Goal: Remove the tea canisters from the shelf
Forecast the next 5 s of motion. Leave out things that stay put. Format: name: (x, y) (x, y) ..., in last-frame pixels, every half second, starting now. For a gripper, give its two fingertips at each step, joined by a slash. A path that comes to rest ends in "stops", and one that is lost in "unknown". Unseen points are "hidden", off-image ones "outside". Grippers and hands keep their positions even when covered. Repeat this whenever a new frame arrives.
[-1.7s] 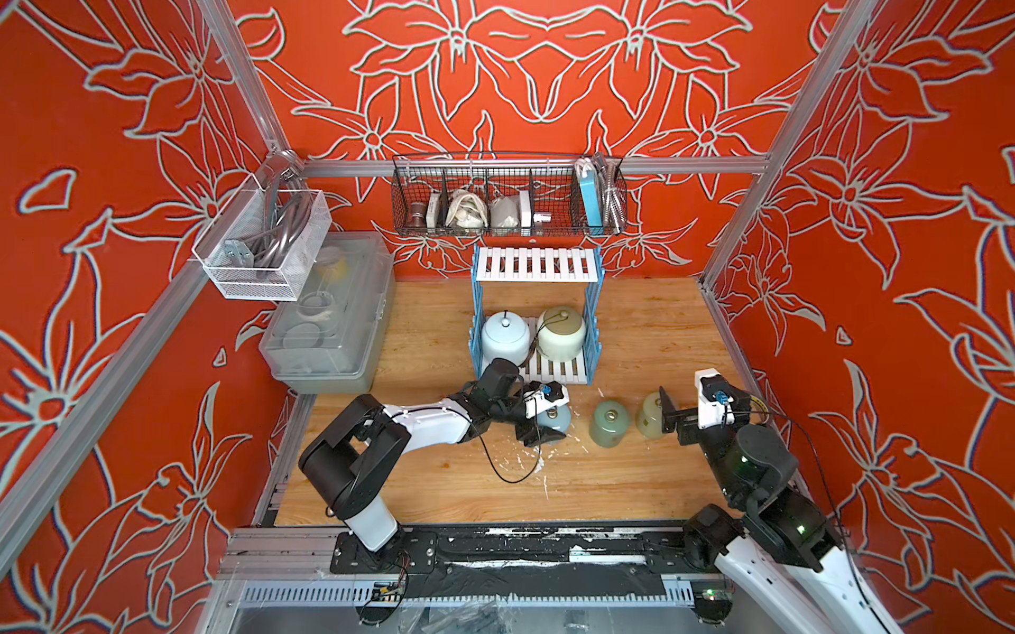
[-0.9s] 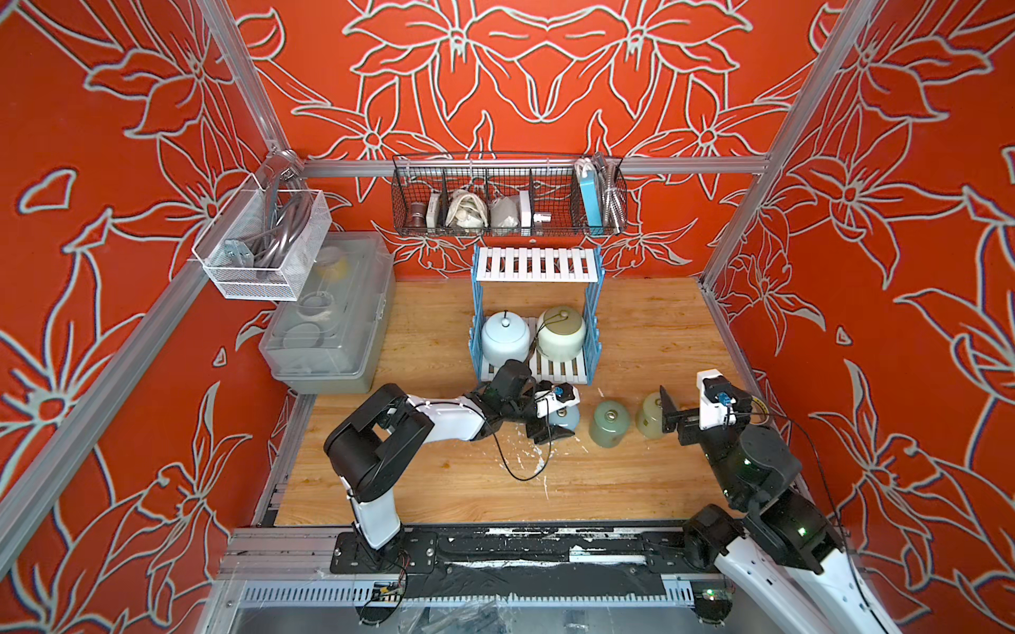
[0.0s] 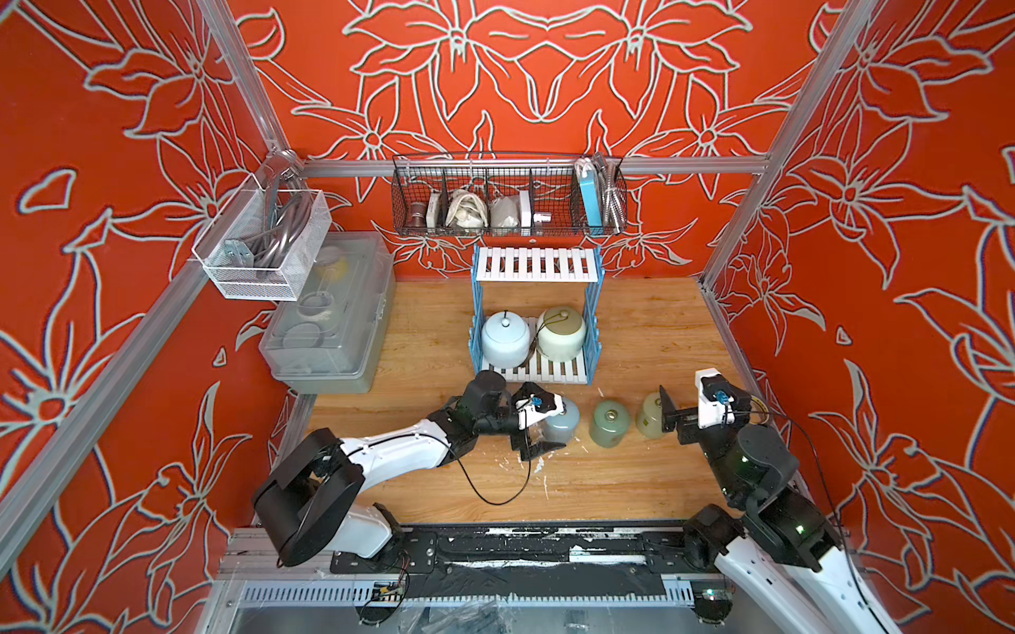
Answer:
robot's left gripper: (556, 400)/(564, 446) (516, 388)/(531, 431) (462, 372)/(489, 406) (412, 366)/(452, 380) (393, 367)/(436, 373) stops
robot's right gripper: (661, 387)/(713, 377) (652, 390)/(701, 377) (633, 389)/(678, 371) (607, 370)/(645, 353) (561, 345)/(592, 330) (520, 333)/(547, 318) (500, 324)/(522, 313) (496, 318)/(512, 311) (498, 319)/(504, 316) (501, 321)/(507, 318) (510, 317)/(517, 314)

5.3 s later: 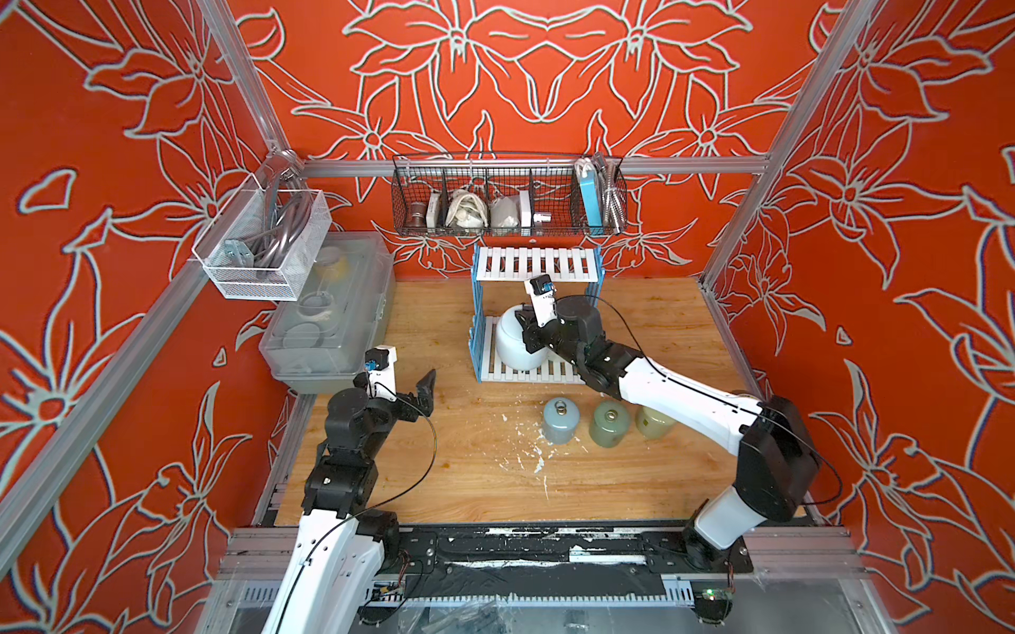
large bluish-white canister: (522, 338) (512, 369) (501, 401) (496, 412) stops
robot's left gripper: (390, 365)/(434, 372) (390, 366)/(433, 372) (389, 366)/(432, 371) (389, 366)/(432, 371) (389, 366)/(432, 371) (385, 353)/(430, 359) (422, 356)/(460, 370) (473, 326)/(504, 351) (523, 320)/(549, 348) (549, 320)/(574, 345) (556, 310)/(580, 331)
robot's right gripper: (516, 312)/(523, 309) (498, 343)/(505, 338) (490, 377)/(496, 372) (484, 393)/(489, 388) (484, 398)/(488, 393) (481, 395)/(497, 376) (518, 374)/(549, 346) (596, 364)/(641, 342) (652, 380)/(705, 366) (662, 385)/(717, 373) (664, 384)/(719, 373)

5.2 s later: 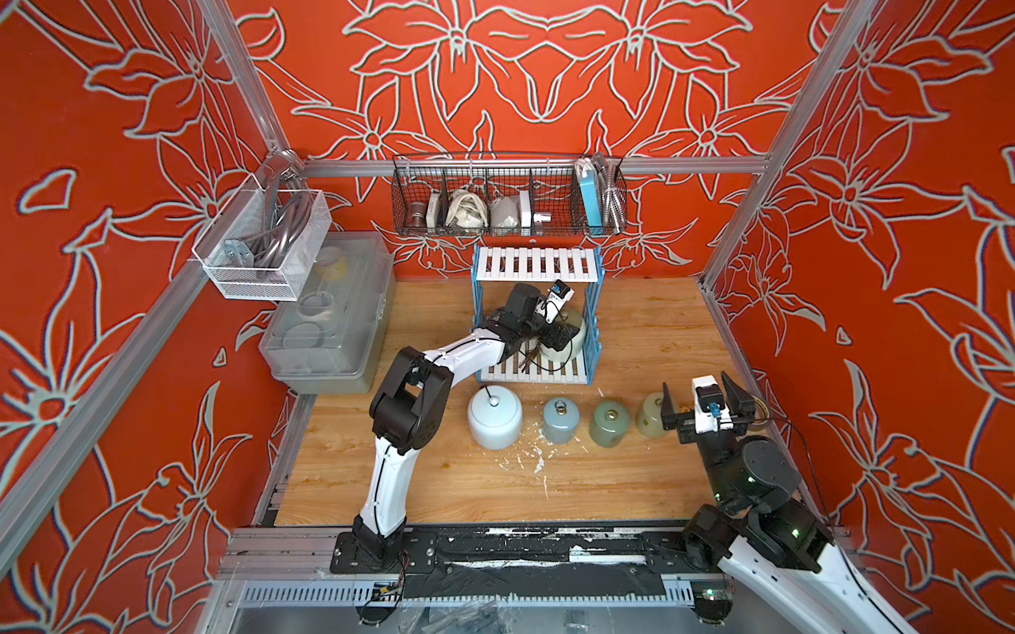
large cream canister with tassel: (560, 334) (560, 331) (560, 327) (560, 323) (559, 323) (554, 330) (550, 328) (519, 331) (457, 359) (415, 406) (427, 416)
robot's left gripper: (555, 308)/(579, 329) (551, 299)/(574, 317) (544, 295)/(570, 313) (548, 289)/(572, 303) (561, 294)/(566, 297) (554, 307)/(558, 311) (552, 310)/(557, 314) (537, 279)/(543, 284) (452, 311)/(460, 315) (405, 379)/(414, 383) (421, 399)/(428, 402)

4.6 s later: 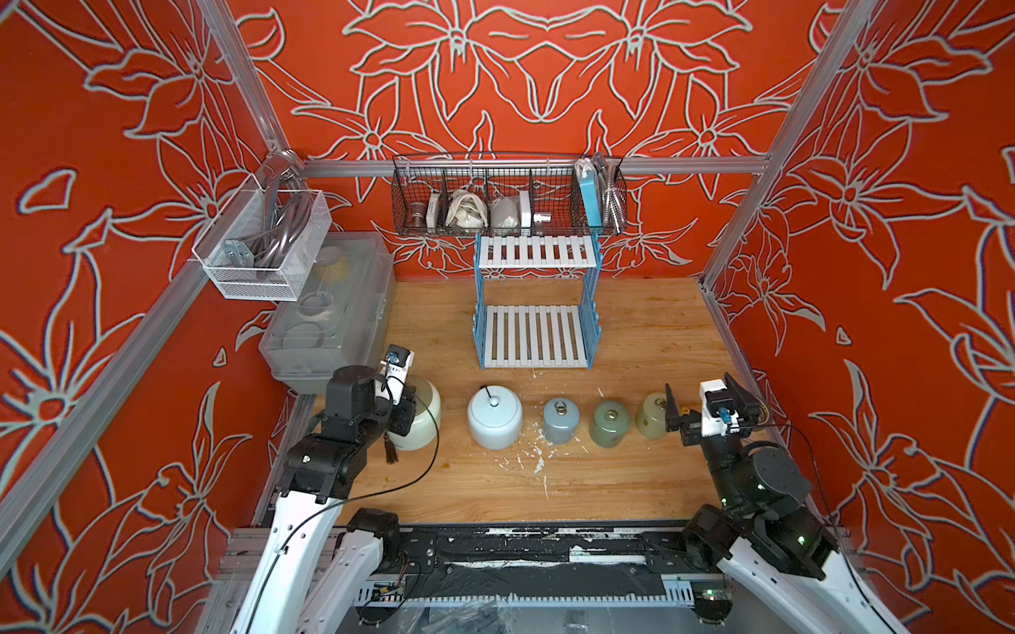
large cream canister with tassel: (411, 414) (430, 417) stops
robot's left gripper: (405, 386)/(413, 389) (424, 396)/(431, 399) (434, 394)/(441, 397) (432, 395)/(439, 398) (415, 368)/(445, 382) (402, 339)/(444, 352) (393, 357)/(431, 359) (395, 355)/(433, 356) stops
robot's right gripper: (666, 384)/(722, 374) (666, 384)/(722, 374) (666, 384)/(722, 374) (664, 384)/(720, 373) (655, 366)/(710, 356) (660, 351)/(709, 349) (662, 356)/(708, 357) (655, 354)/(699, 355) (654, 360)/(698, 361) stops

